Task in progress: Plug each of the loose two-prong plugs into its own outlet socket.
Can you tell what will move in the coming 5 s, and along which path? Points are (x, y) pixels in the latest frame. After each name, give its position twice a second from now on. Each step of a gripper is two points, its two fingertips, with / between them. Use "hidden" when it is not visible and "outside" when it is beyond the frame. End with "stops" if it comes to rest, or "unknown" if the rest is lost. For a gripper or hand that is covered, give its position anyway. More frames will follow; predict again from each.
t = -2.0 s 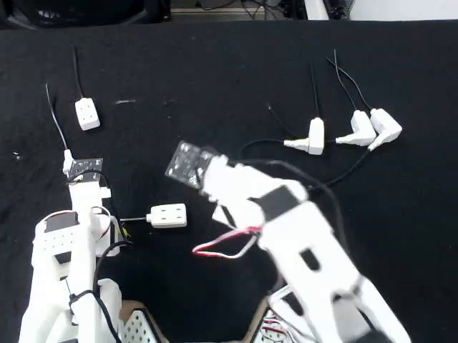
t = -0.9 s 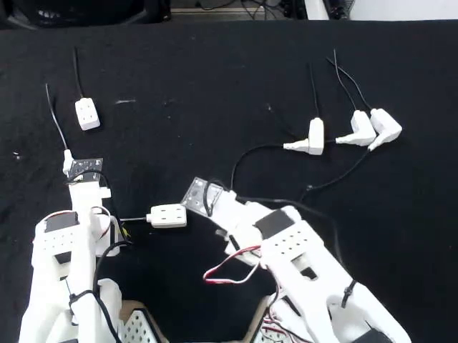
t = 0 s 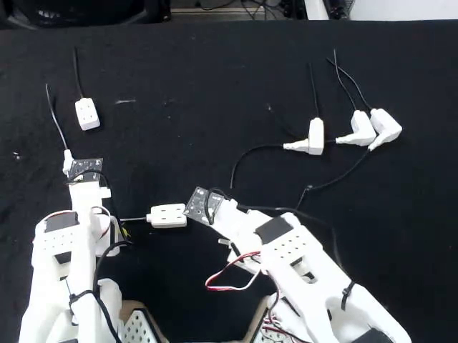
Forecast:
white outlet socket with black cord: (167, 216) (167, 216) (167, 216) (166, 216) (165, 216) (163, 217) (161, 217) stops
left gripper: (125, 232)/(114, 232) (125, 232)/(114, 232) (125, 232)/(114, 232) (137, 216)/(118, 216) (149, 200)/(121, 200) (156, 192)/(124, 191) (157, 193)/(126, 191) (158, 195)/(128, 192) (160, 196)/(130, 192) (163, 194)/(133, 193) (165, 195)/(134, 194)
right gripper: (230, 249)/(236, 239) (229, 249)/(235, 239) (210, 247)/(217, 236) (199, 239)/(206, 228) (188, 231)/(196, 220) (180, 225)/(189, 215) (177, 224)/(186, 214) stops

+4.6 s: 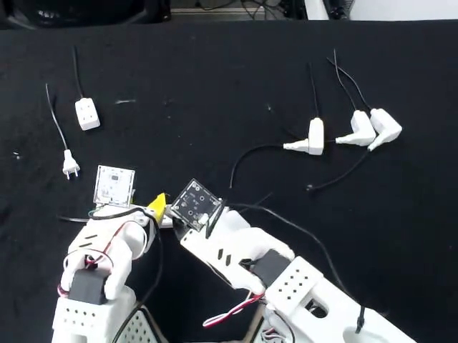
white outlet socket with black cord: (158, 217) (159, 217) (160, 217) (161, 216) (163, 215) (165, 213) (167, 202) (166, 196) stops
left gripper: (164, 194)/(133, 193) (165, 195)/(135, 194) (167, 197)/(136, 195) (162, 199)/(135, 197) (150, 203)/(129, 200) (137, 206)/(123, 204) (148, 230)/(136, 224) (139, 231)/(127, 227) (111, 207)/(100, 207) (117, 195)/(106, 195) (121, 202)/(112, 202)
right gripper: (174, 226)/(182, 216) (174, 226)/(183, 216) (175, 226)/(184, 216) (176, 226)/(184, 216) (176, 226)/(185, 216) (177, 226)/(185, 216) (182, 211)/(190, 201) (190, 198)/(199, 189) (188, 200)/(196, 191) (178, 207)/(186, 197) (178, 205)/(186, 196)

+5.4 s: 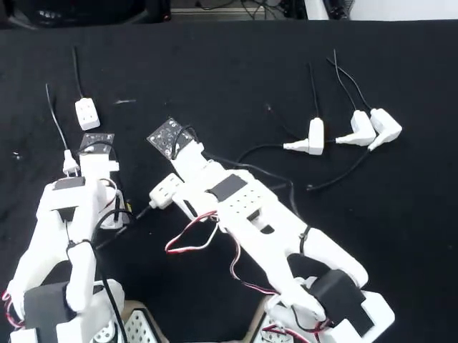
white outlet socket with black cord: (166, 191) (167, 194) (167, 195) (166, 195) (166, 195) (167, 195) (166, 197) (166, 197) (165, 201) (165, 210) (174, 199)
left gripper: (130, 207)/(119, 207) (126, 224)/(116, 224) (125, 236)/(116, 237) (126, 235)/(116, 237) (126, 235)/(117, 237) (126, 235)/(117, 237) (126, 235)/(117, 237) (120, 235)/(111, 237) (107, 234)/(98, 237) (97, 235)/(88, 239) (95, 235)/(87, 239)
right gripper: (182, 201)/(190, 191) (183, 196)/(191, 187) (174, 184)/(182, 176) (168, 184)/(176, 176) (163, 181)/(172, 172) (163, 180)/(172, 171) (160, 185)/(169, 176) (162, 186)/(169, 176) (168, 192)/(170, 181) (168, 211)/(165, 199) (176, 203)/(176, 191)

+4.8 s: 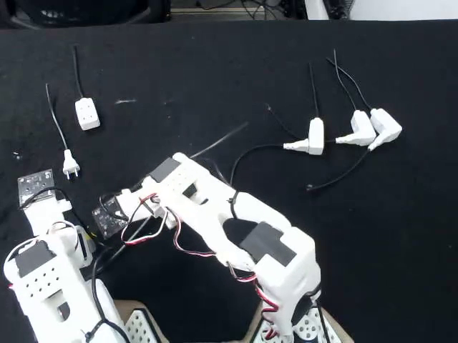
white outlet socket with black cord: (165, 212) (188, 180) (226, 160) (264, 140) (294, 124) hidden hidden (295, 124) stops
left gripper: (95, 235)/(87, 239) (95, 235)/(87, 239) (101, 233)/(92, 237) (107, 231)/(98, 234) (112, 229)/(103, 232) (112, 229)/(103, 232) (112, 229)/(103, 232) (88, 193)/(76, 196) (75, 144)/(57, 146) (85, 116)/(65, 120) (95, 99)/(76, 104)
right gripper: (168, 214)/(165, 203) (189, 185)/(192, 174) (226, 161)/(234, 153) (264, 136)/(275, 133) (287, 120)/(302, 119) (256, 135)/(272, 132) (225, 151)/(242, 144) (202, 205)/(213, 196) (198, 214)/(207, 205) stops

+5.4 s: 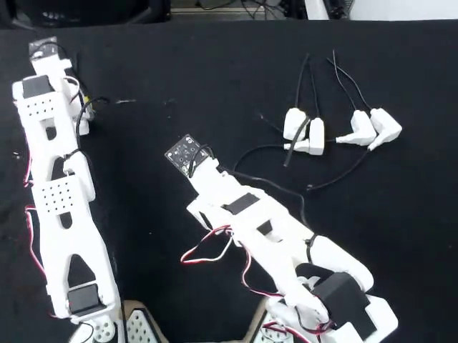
white outlet socket with black cord: (79, 119) (62, 136) (69, 163) (114, 204) (148, 227) (164, 223) (177, 220) (177, 221) (159, 247) (144, 271) (142, 269)
left gripper: (89, 103)/(77, 105) (73, 115)/(61, 120) (82, 140)/(71, 144) (131, 183)/(119, 184) (162, 211)/(150, 209) (167, 216)/(157, 214) (166, 215)/(157, 212) (144, 188)/(134, 188) (126, 201)/(115, 202) (118, 225)/(107, 223) (146, 259)/(135, 251)
right gripper: (198, 215)/(208, 207) (198, 215)/(208, 207) (200, 210)/(209, 201) (205, 196)/(214, 189) (208, 187)/(216, 181) (208, 187)/(216, 181) (208, 187)/(216, 181) (208, 187)/(216, 181) (208, 187)/(216, 181) (215, 182)/(224, 177) (228, 174)/(237, 169)

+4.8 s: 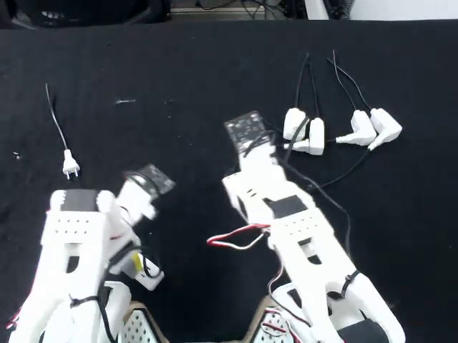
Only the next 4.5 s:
white outlet socket with black cord: (144, 271) (138, 267) (127, 273) (127, 273) (129, 274) (138, 266) (147, 257) (153, 248) (159, 238) (162, 225)
left gripper: (138, 265)/(127, 257) (159, 249)/(145, 242) (129, 207)/(118, 204) (114, 271)/(106, 260) (113, 274)/(106, 263) (130, 239)/(121, 232) (146, 214)/(134, 210) (155, 228)/(144, 222) (165, 241)/(154, 234) (174, 234)/(162, 227)

